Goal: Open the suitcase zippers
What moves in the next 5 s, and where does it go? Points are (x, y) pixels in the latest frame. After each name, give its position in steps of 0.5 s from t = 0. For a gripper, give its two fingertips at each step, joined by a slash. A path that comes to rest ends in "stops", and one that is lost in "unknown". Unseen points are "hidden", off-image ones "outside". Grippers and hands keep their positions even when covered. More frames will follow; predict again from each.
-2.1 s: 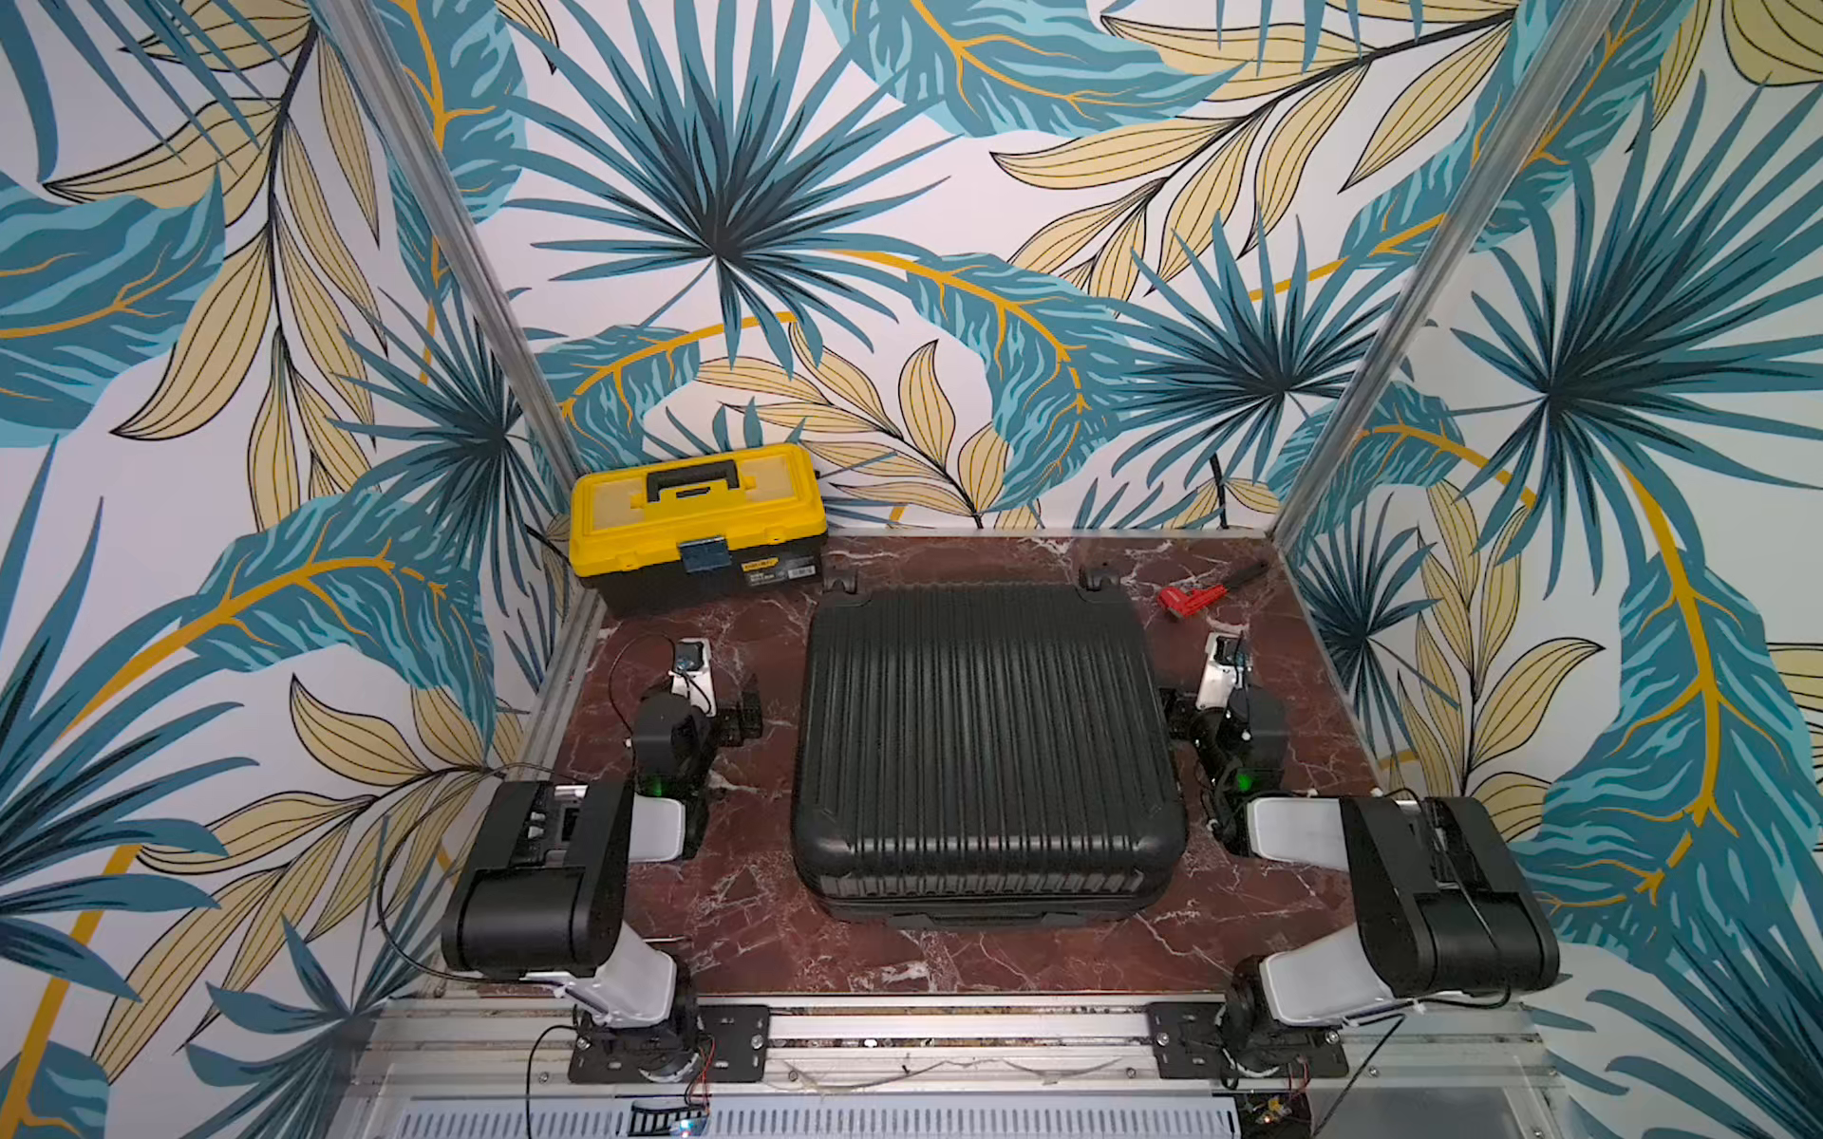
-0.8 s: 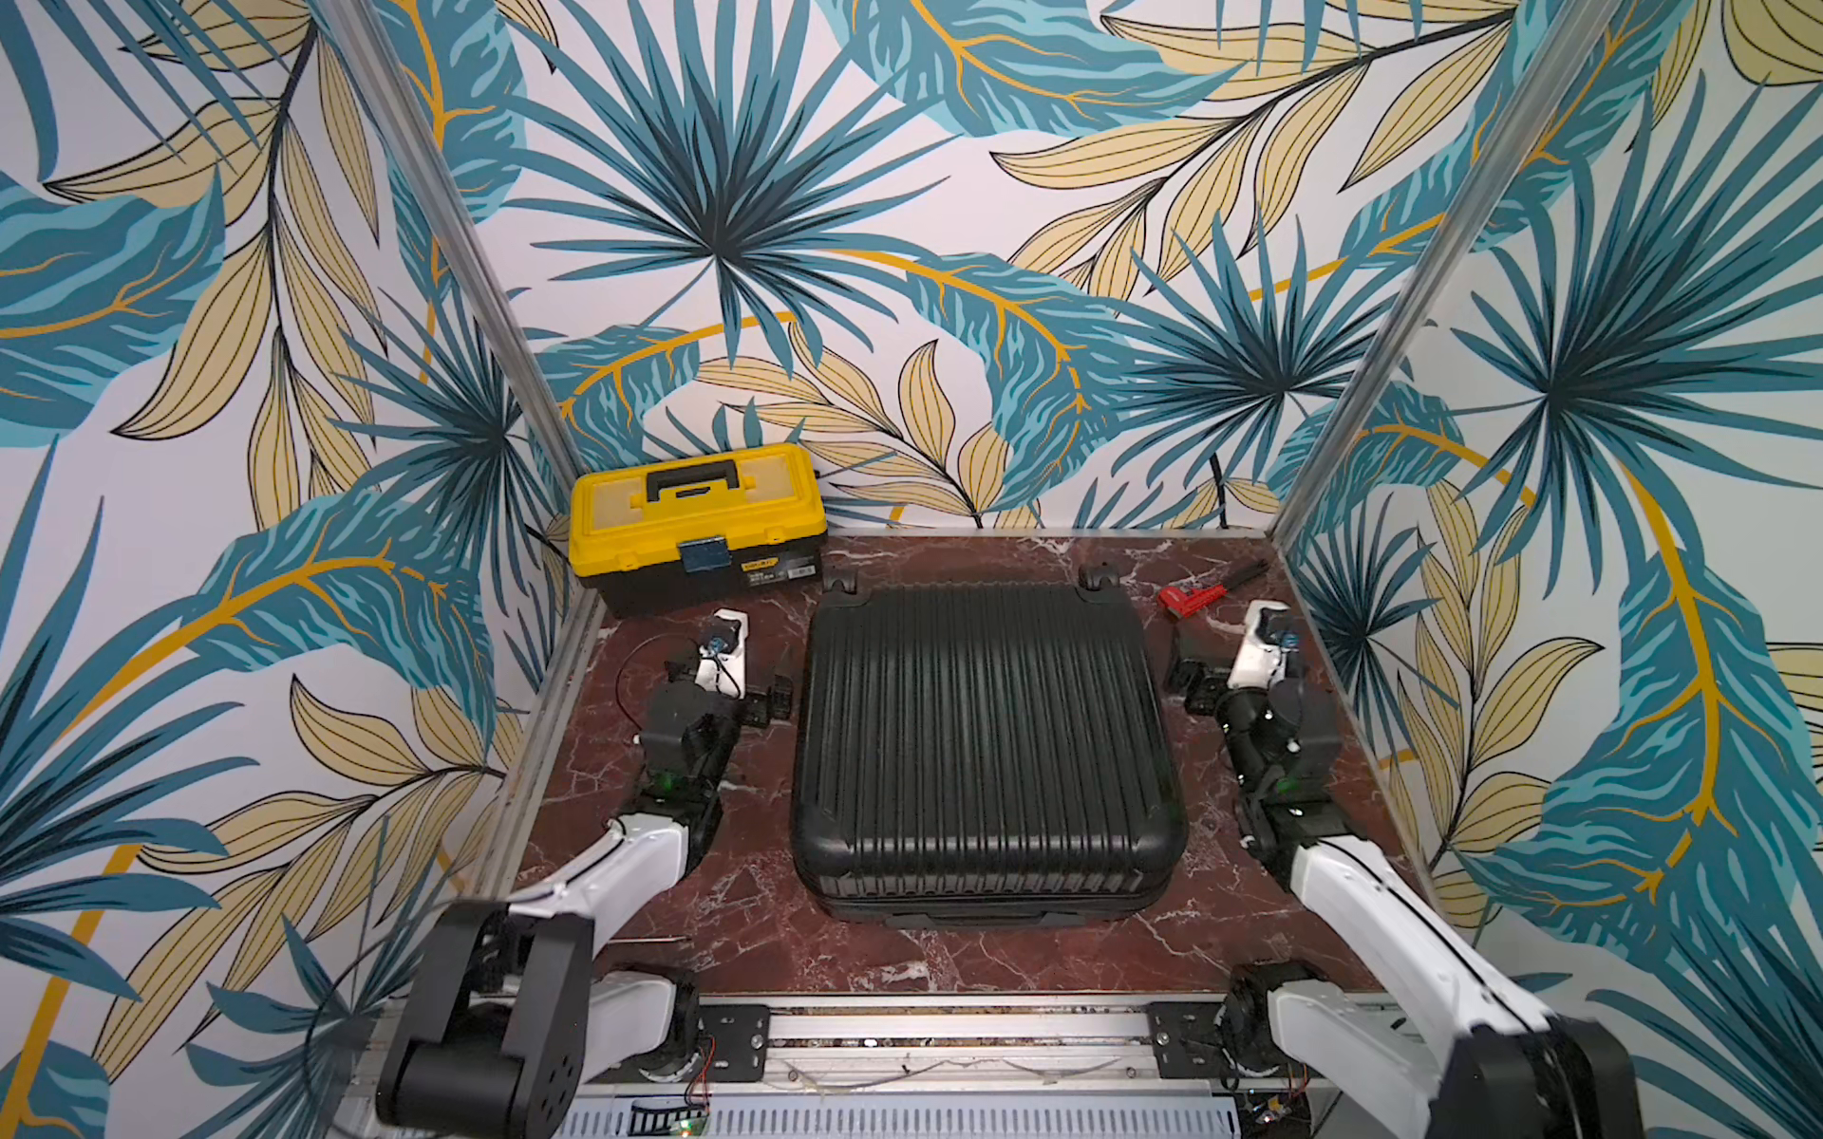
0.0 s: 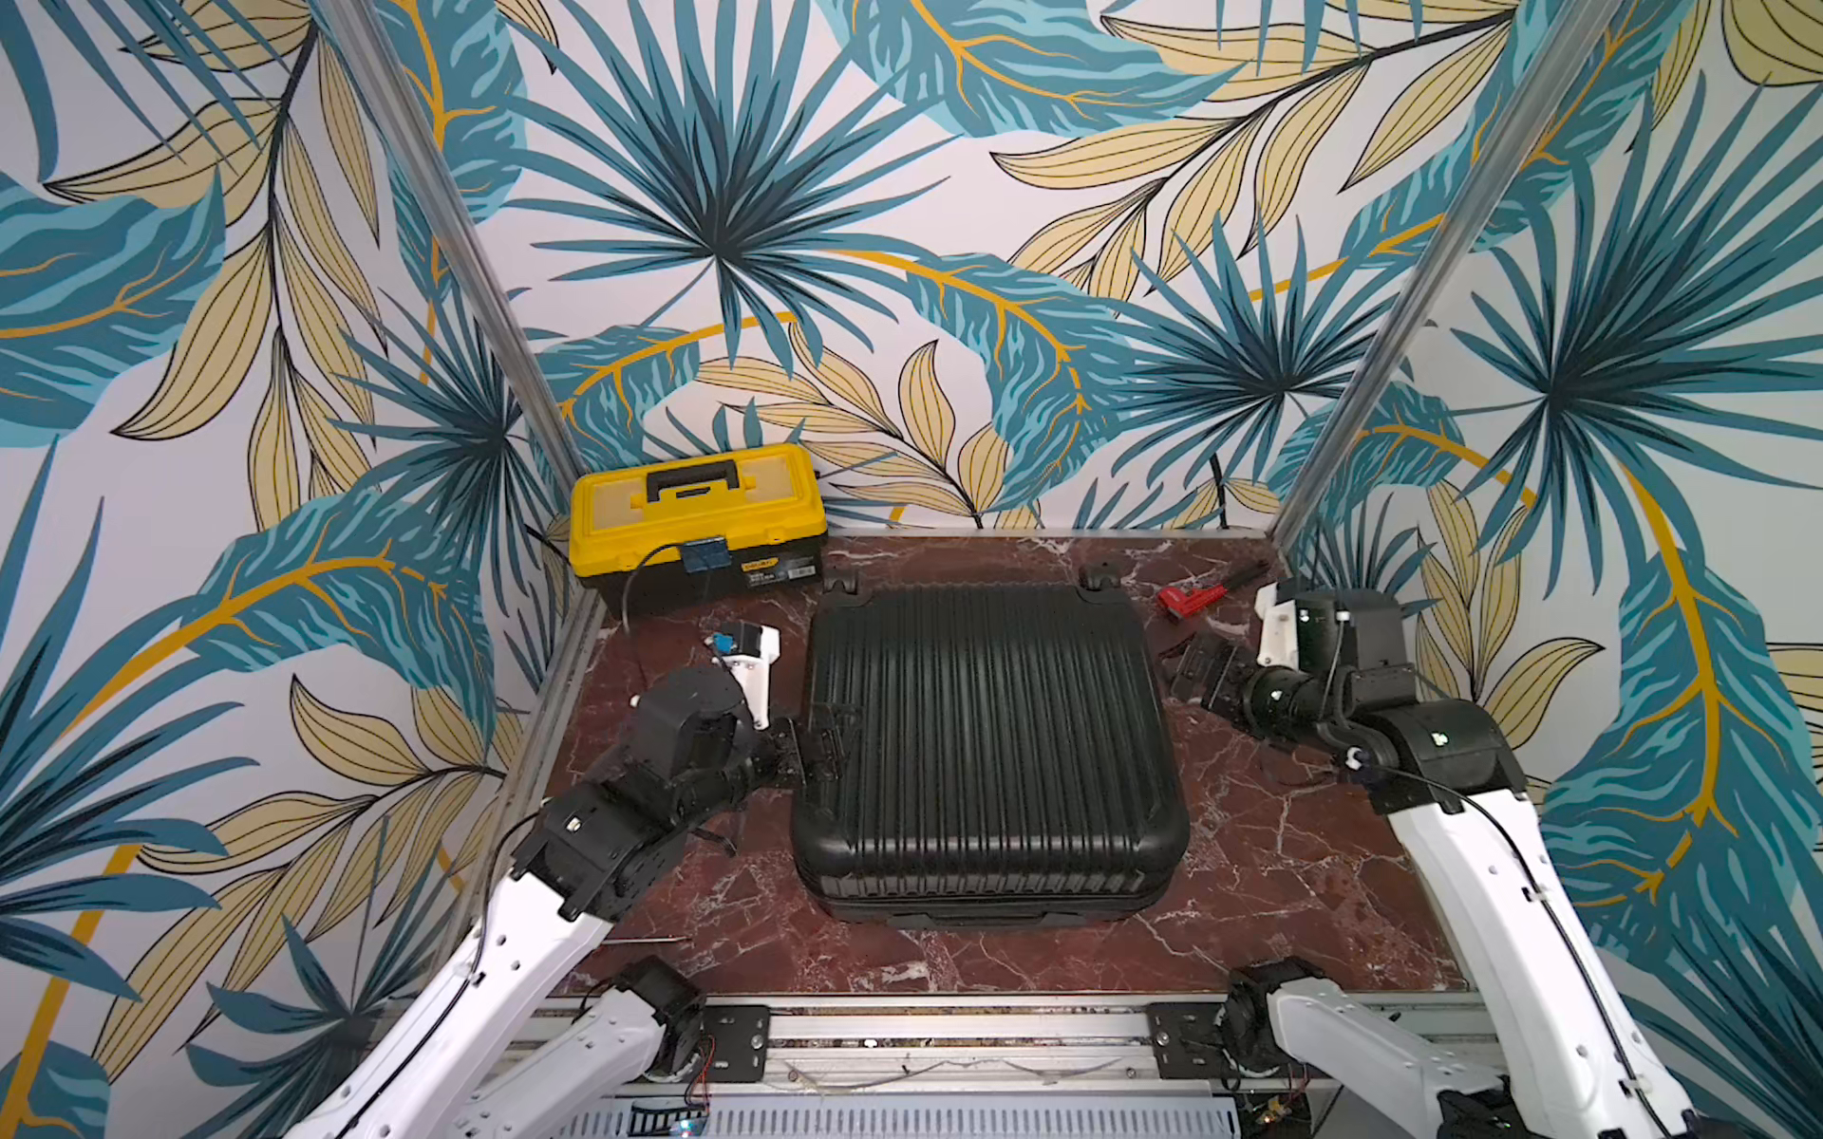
black ribbed suitcase: (988, 746) (1010, 743) (1021, 720) (1024, 717) (1008, 715) (986, 720) (990, 717) (1024, 696) (1048, 703) (1045, 698) (1023, 653)
left gripper: (852, 763)/(852, 718) (891, 756)/(891, 714) (891, 778)/(887, 739) (912, 767)/(902, 731) (924, 796)/(930, 741) (890, 656)/(891, 606) (904, 673)/(901, 625) (929, 723)/(922, 679) (915, 776)/(919, 723) (896, 788)/(904, 740) (875, 813)/(890, 765)
right gripper: (1168, 692)/(1185, 638) (1104, 655)/(1118, 605) (1095, 601)/(1106, 555) (1077, 575)/(1085, 530) (1087, 570)/(1098, 524) (1151, 646)/(1167, 595) (1113, 707)/(1132, 657) (1113, 599)/(1127, 550) (1149, 707)/(1156, 654) (1061, 871)/(1039, 820) (1035, 798)/(1020, 746)

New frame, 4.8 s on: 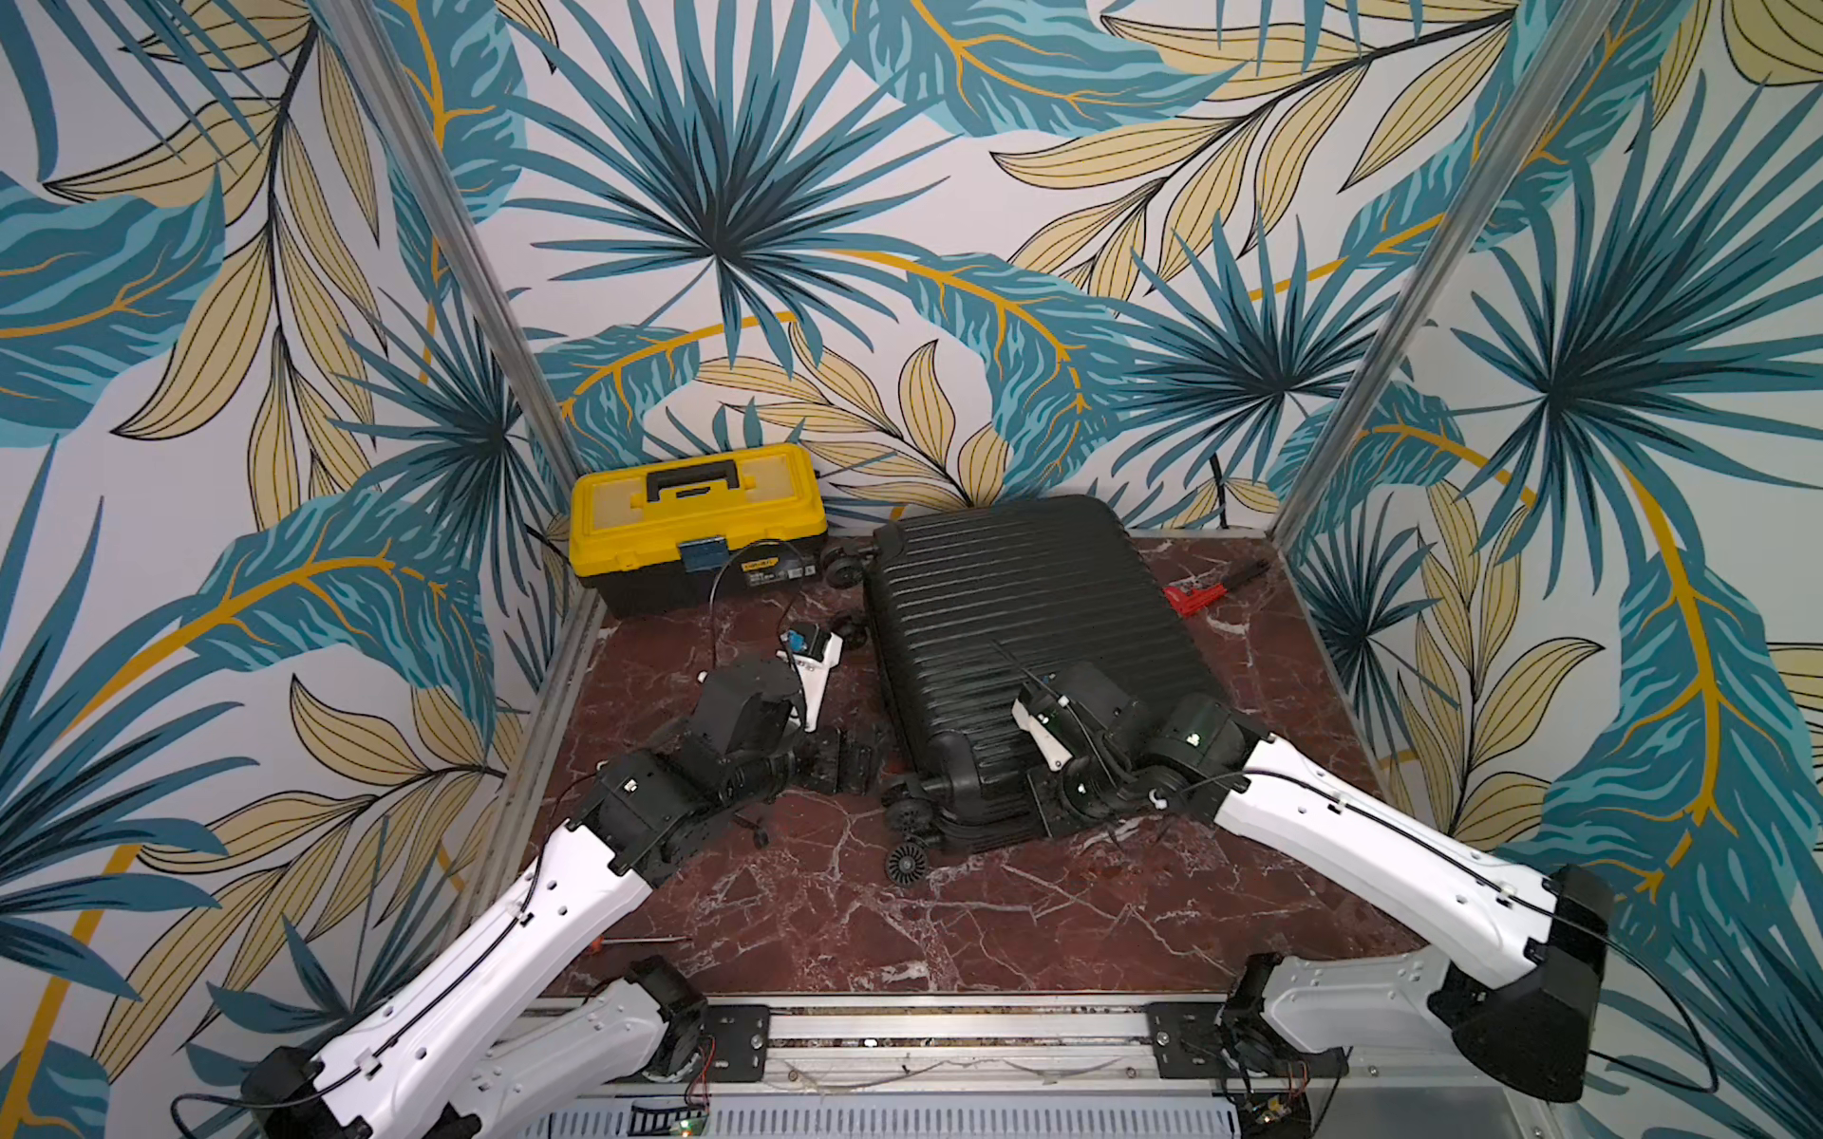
black ribbed suitcase: (1031, 672) (1008, 615) (1008, 615) (1014, 613) (1027, 607) (1034, 604) (1038, 603) (1045, 602) stops
left gripper: (874, 783)/(880, 738) (877, 874)/(909, 820) (897, 789)/(889, 772) (916, 766)/(907, 751) (940, 752)/(931, 738) (950, 745)/(941, 731) stops
right gripper: (1040, 826)/(1023, 775) (1025, 743)/(1014, 689) (1043, 746)/(1037, 692) (1055, 752)/(1037, 700) (1068, 756)/(1044, 707) (1076, 761)/(1048, 714) (1072, 766)/(1043, 719) (1064, 770)/(1035, 722) (1055, 774)/(1027, 725) (1027, 754)/(1010, 703) (1043, 760)/(1024, 711)

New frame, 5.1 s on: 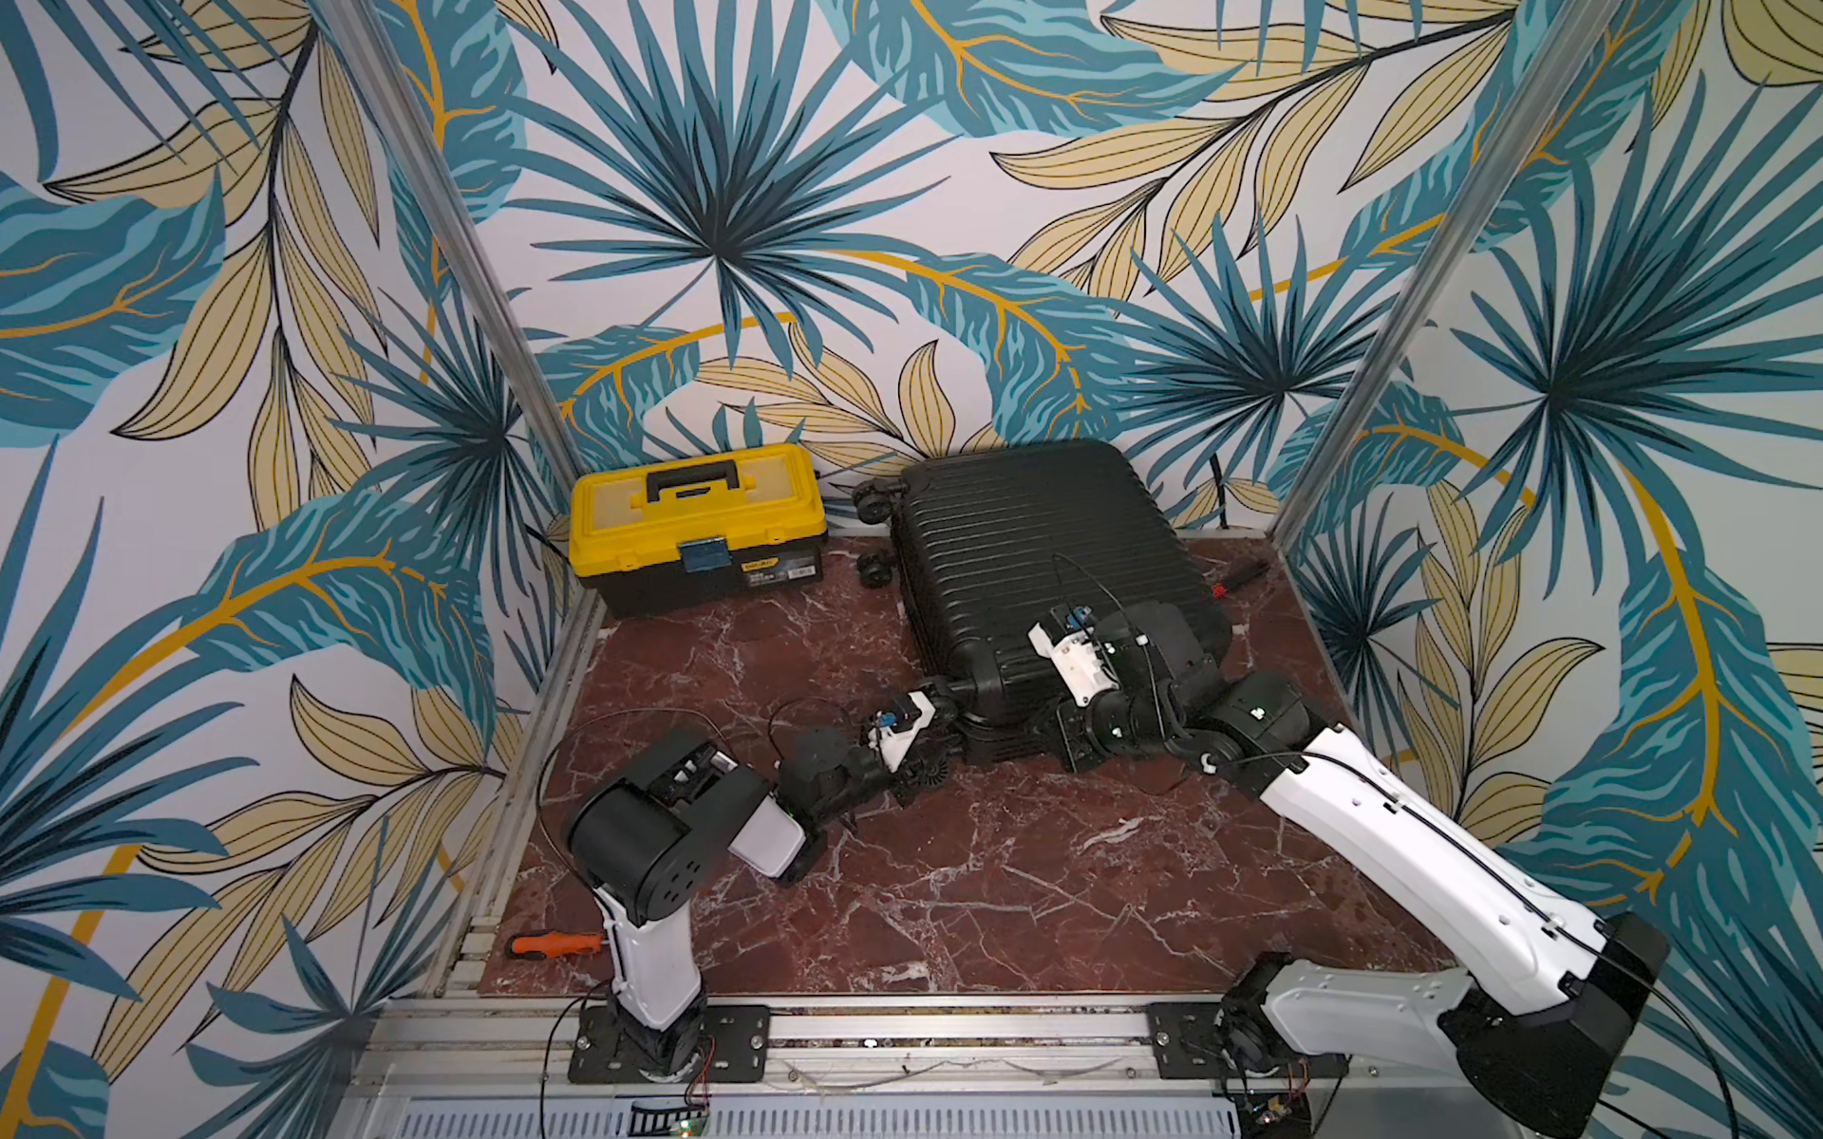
black ribbed suitcase: (1054, 601) (1057, 598) (1060, 595) (1052, 603) (1045, 604) (1045, 604) (1045, 604) (1040, 604) (1025, 612) (997, 632) (1000, 632)
left gripper: (960, 743)/(951, 729) (963, 740)/(954, 726) (968, 738)/(960, 723) (968, 751)/(960, 737) (966, 763)/(957, 749) (966, 763)/(957, 749) (966, 763)/(957, 749) (966, 763)/(957, 749) (940, 763)/(931, 752) (977, 794)/(968, 783) (1035, 795)/(1015, 777)
right gripper: (1048, 763)/(1028, 715) (1057, 775)/(1034, 726) (1062, 788)/(1037, 742) (999, 762)/(981, 711) (963, 752)/(946, 700) (1022, 710)/(1012, 660) (1176, 599)/(1185, 552) (1176, 589)/(1185, 547) (1159, 624)/(1168, 581) (1145, 669)/(1151, 629) (1147, 726)/(1152, 689)

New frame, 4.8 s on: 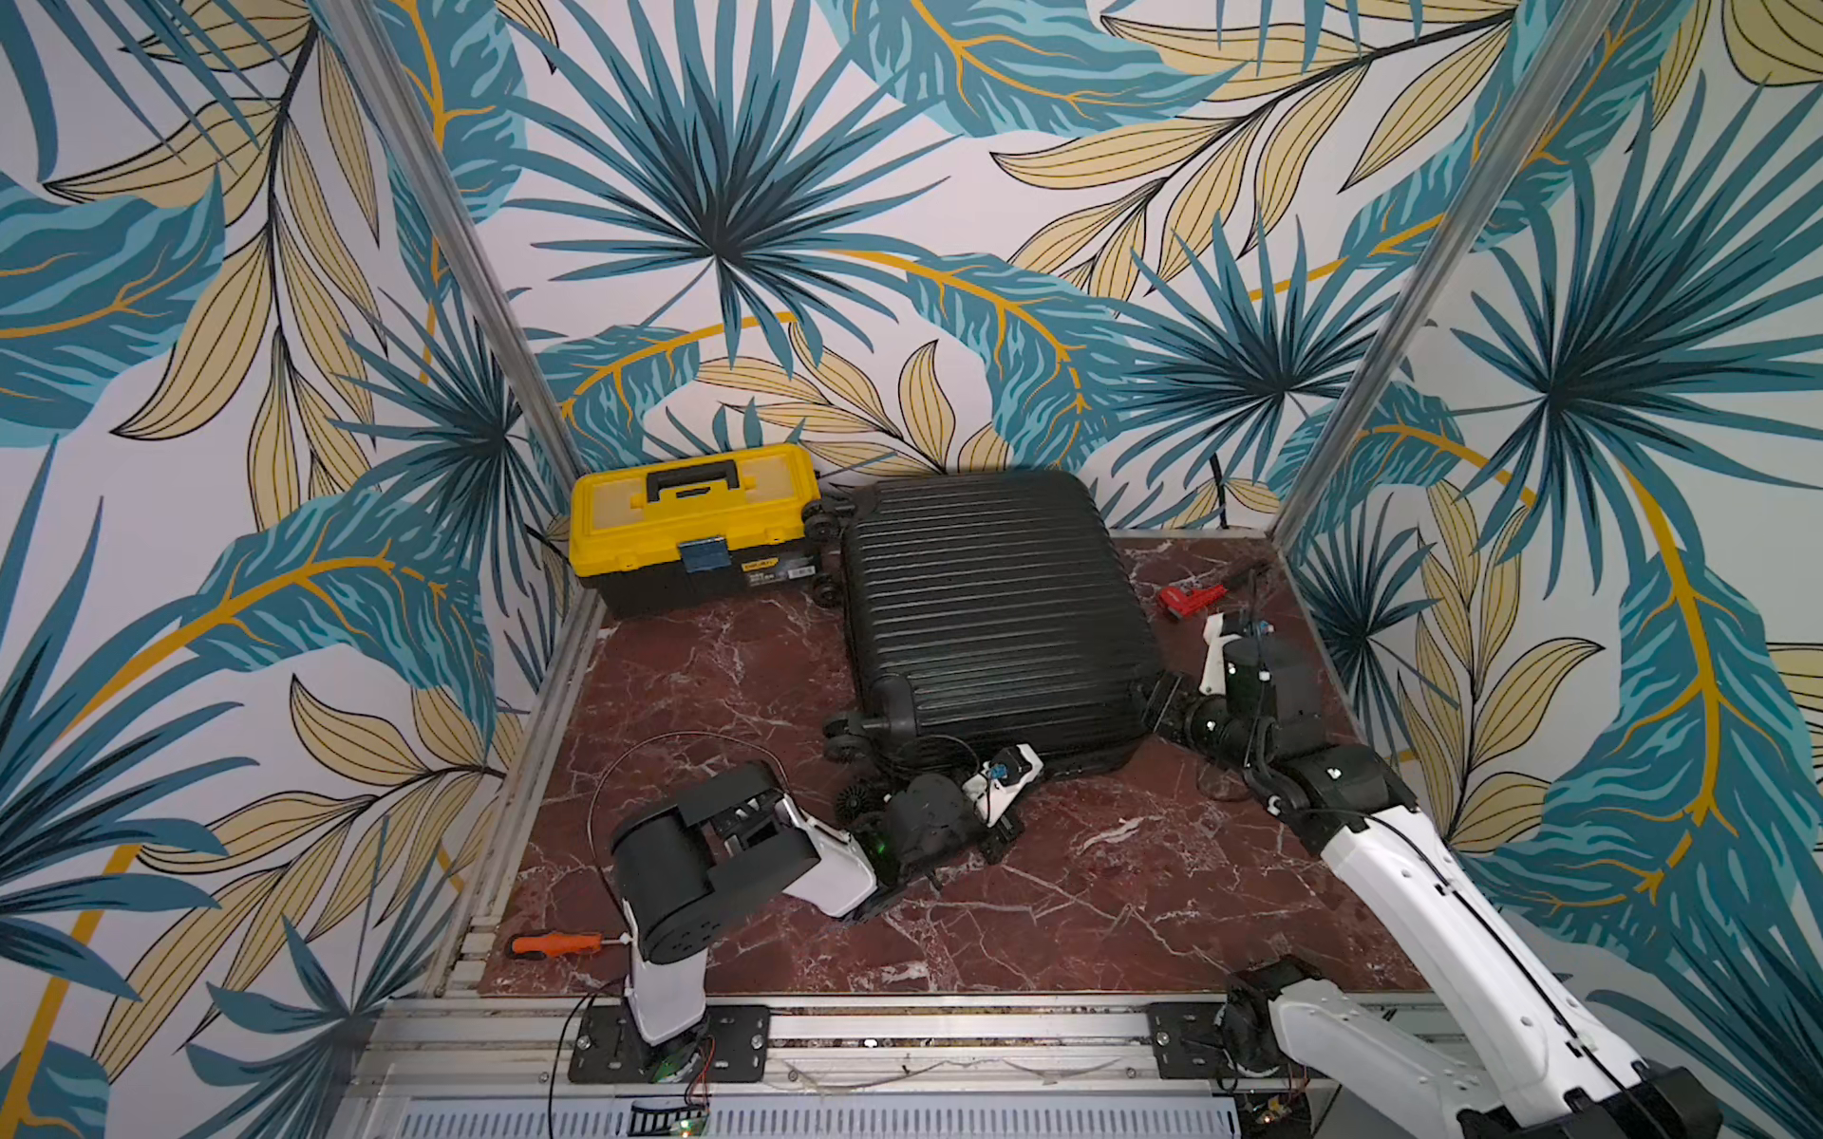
left gripper: (1037, 780)/(1025, 772) (1032, 825)/(995, 787) (915, 768)/(897, 733) (876, 750)/(855, 706) (871, 737)/(853, 700) (883, 728)/(868, 698) (886, 726)/(872, 698) (886, 726)/(872, 698) (881, 726)/(867, 698) (863, 728)/(850, 699) (830, 730)/(822, 702)
right gripper: (1142, 715)/(1148, 681) (1155, 749)/(1161, 706) (1154, 761)/(1159, 718) (1154, 775)/(1159, 730) (1154, 784)/(1159, 739) (1119, 845)/(1105, 802) (1081, 828)/(1074, 800) (1045, 788)/(1054, 777) (1040, 778)/(1051, 772) (1060, 779)/(1072, 773) (1092, 785)/(1104, 778)

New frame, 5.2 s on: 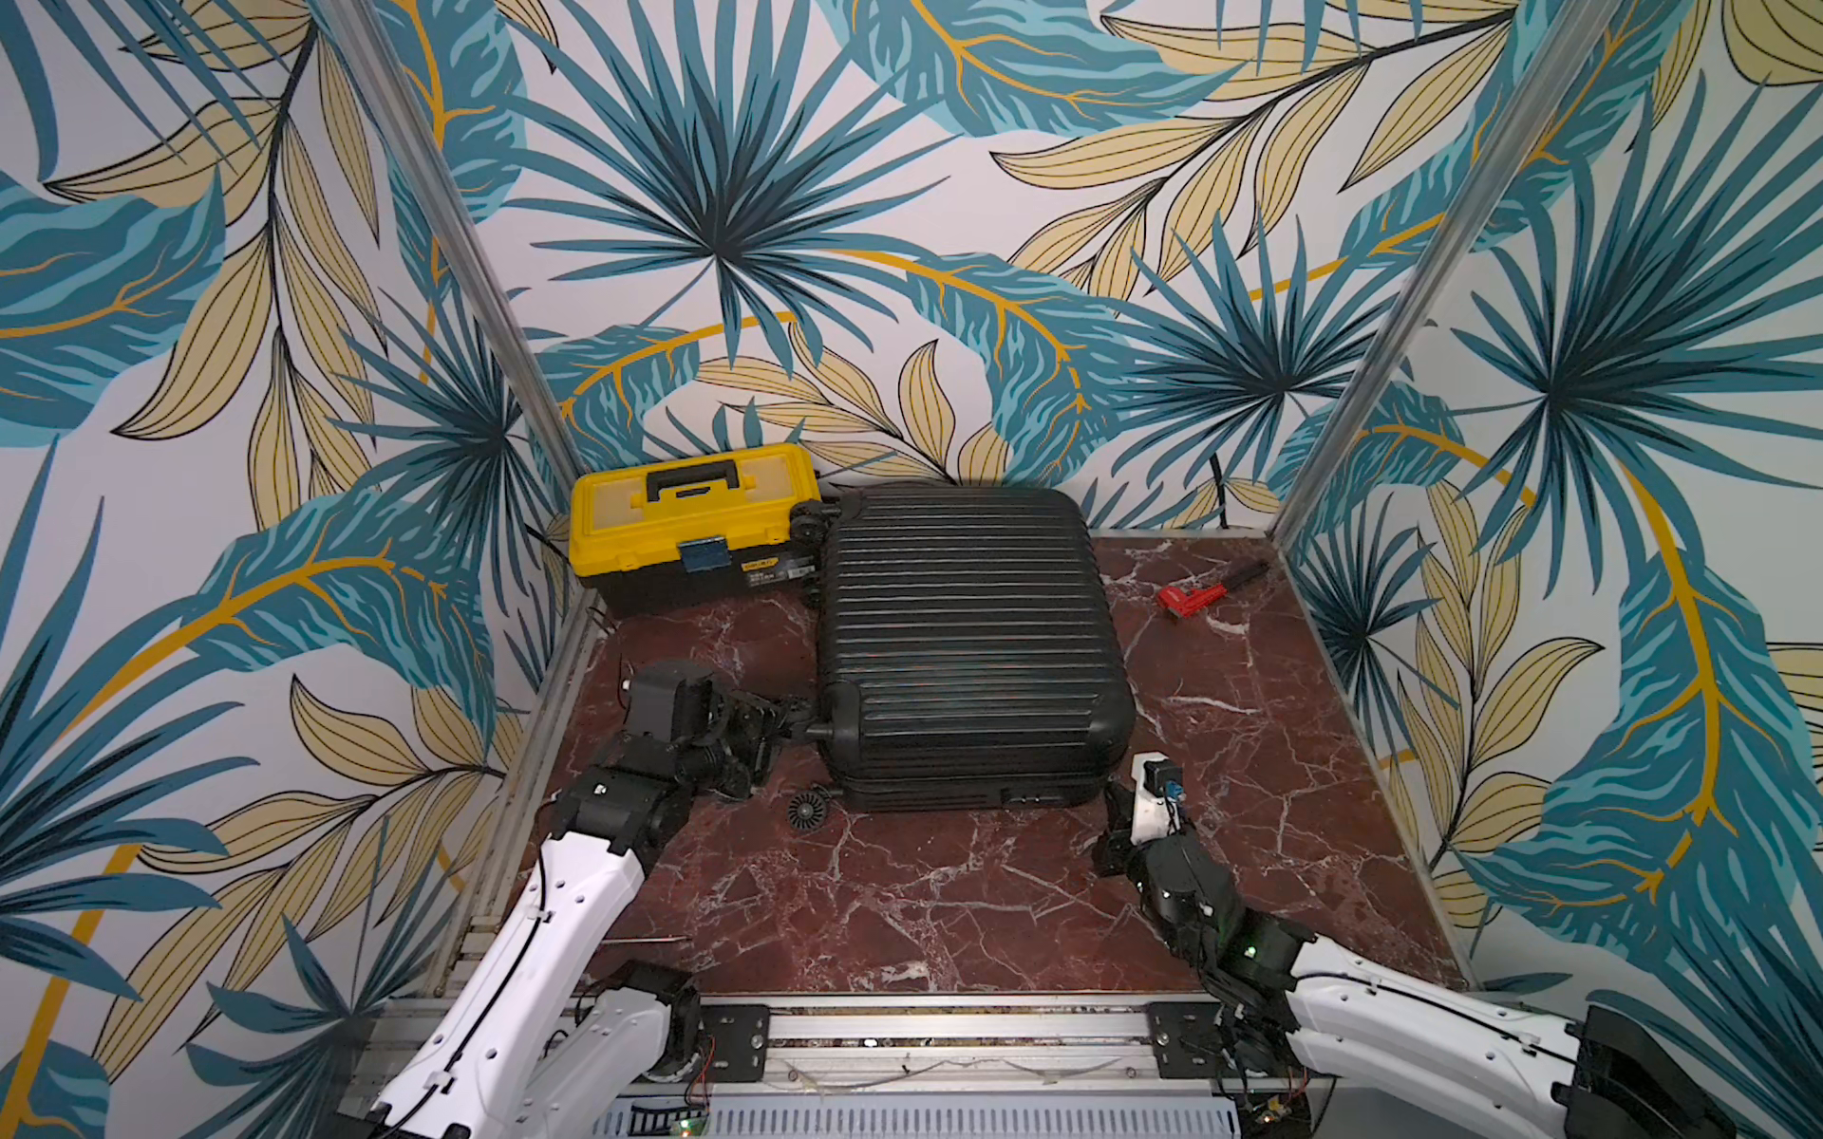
left gripper: (812, 732)/(806, 703) (812, 732)/(806, 703) (778, 646)/(806, 601) (837, 569)/(868, 531) (750, 679)/(778, 633) (769, 731)/(783, 686) (774, 712)/(784, 672) (786, 675)/(802, 635) (795, 660)/(809, 620) (798, 643)/(813, 603) (810, 621)/(828, 583)
right gripper: (1108, 789)/(1120, 780) (1120, 780)/(1131, 772) (1111, 812)/(1122, 803) (1066, 840)/(1077, 831) (1074, 840)/(1085, 831) (1073, 840)/(1085, 832) (1064, 844)/(1075, 835) (1053, 843)/(1064, 835) (1084, 811)/(1096, 802) (1094, 753)/(1105, 744) (1082, 750)/(1092, 737)

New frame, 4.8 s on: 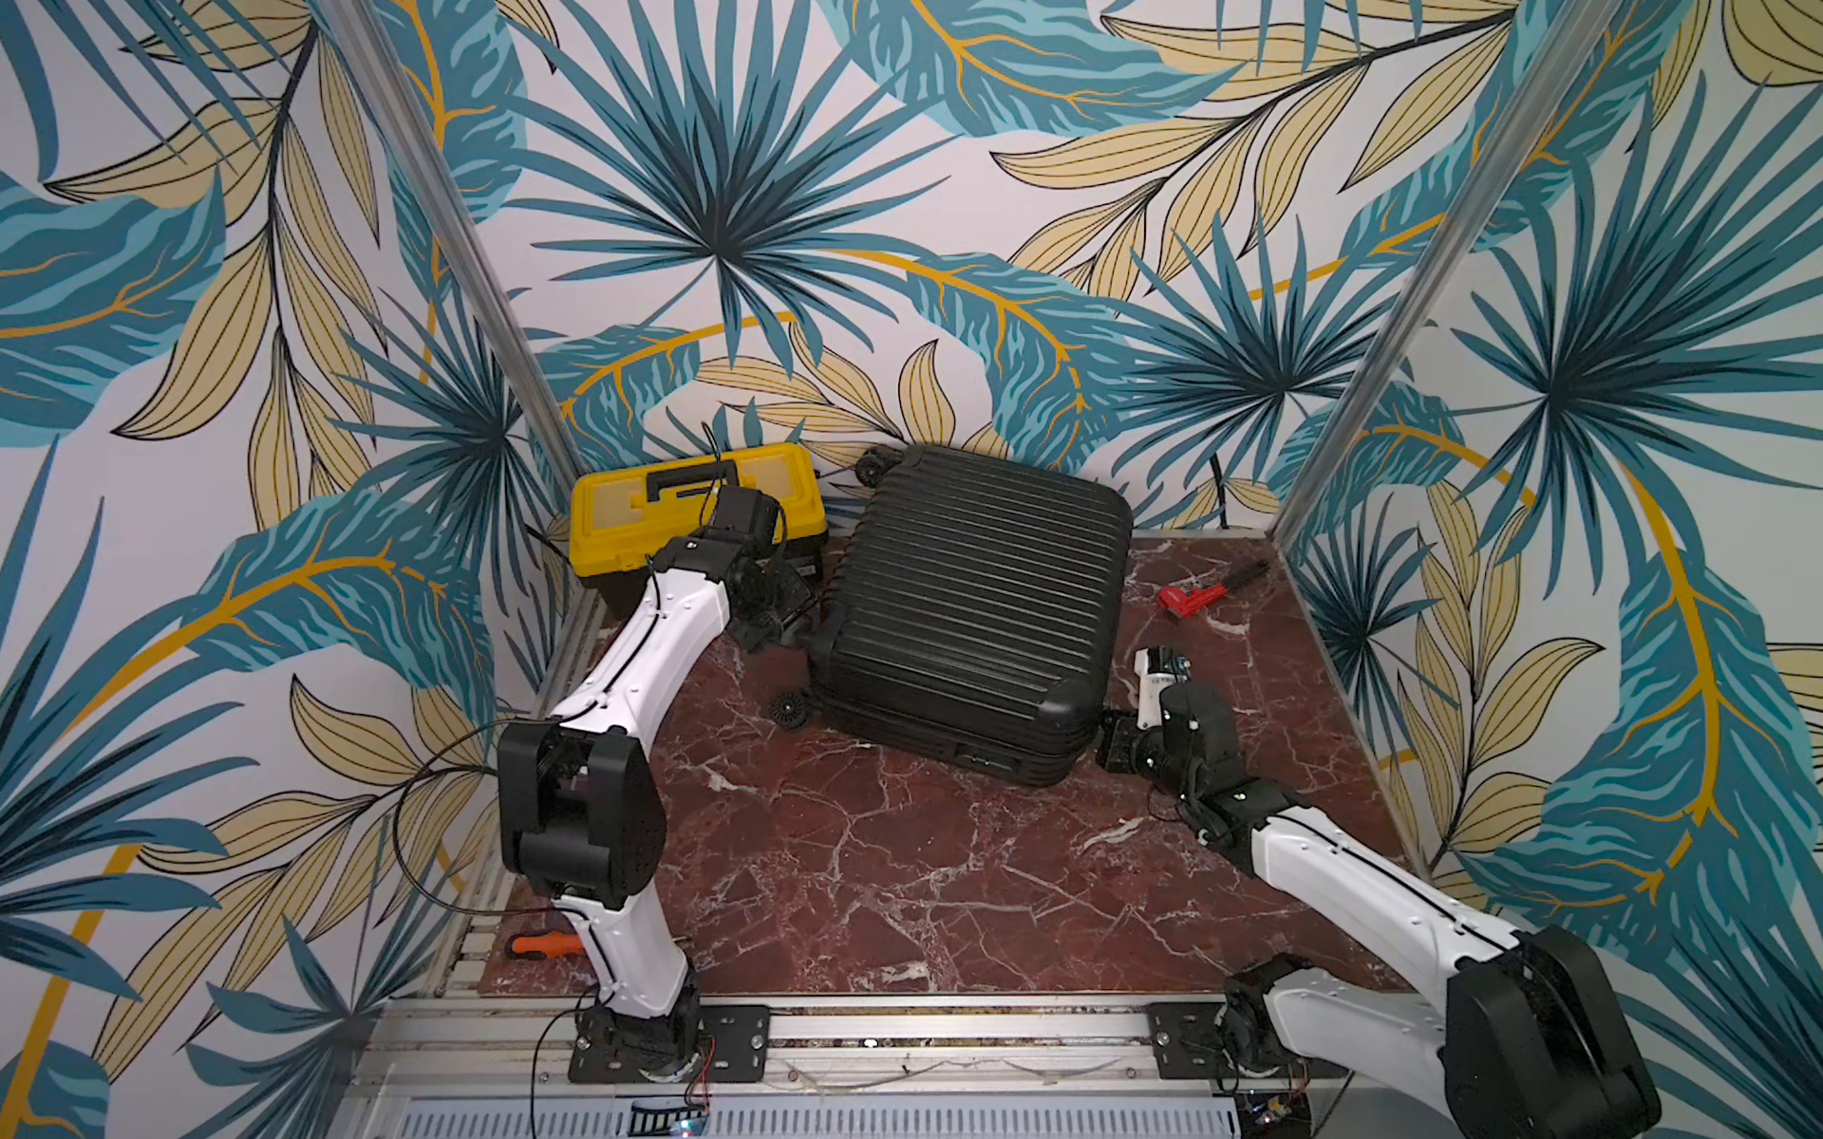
black ribbed suitcase: (971, 612) (975, 639) (977, 649) (977, 649) (985, 644) (993, 639) (1004, 638) (1023, 643) (1024, 648) (1005, 642) (1009, 647)
left gripper: (806, 632)/(820, 592) (818, 598)/(843, 564) (791, 673)/(818, 642) (828, 758)/(844, 723) (862, 788)/(870, 751) (872, 785)/(878, 748) (892, 783)/(896, 748) (901, 776)/(904, 742) (874, 760)/(879, 726) (836, 722)/(841, 688) (824, 652)/(821, 611)
right gripper: (1099, 735)/(1108, 720) (1049, 781)/(1059, 769) (1028, 800)/(1040, 789) (1024, 802)/(1036, 791) (997, 817)/(1008, 805) (976, 822)/(988, 811) (986, 818)/(998, 807) (1025, 816)/(1036, 804) (1101, 786)/(1112, 775) (1151, 748)/(1162, 737) (1100, 773)/(1114, 764)

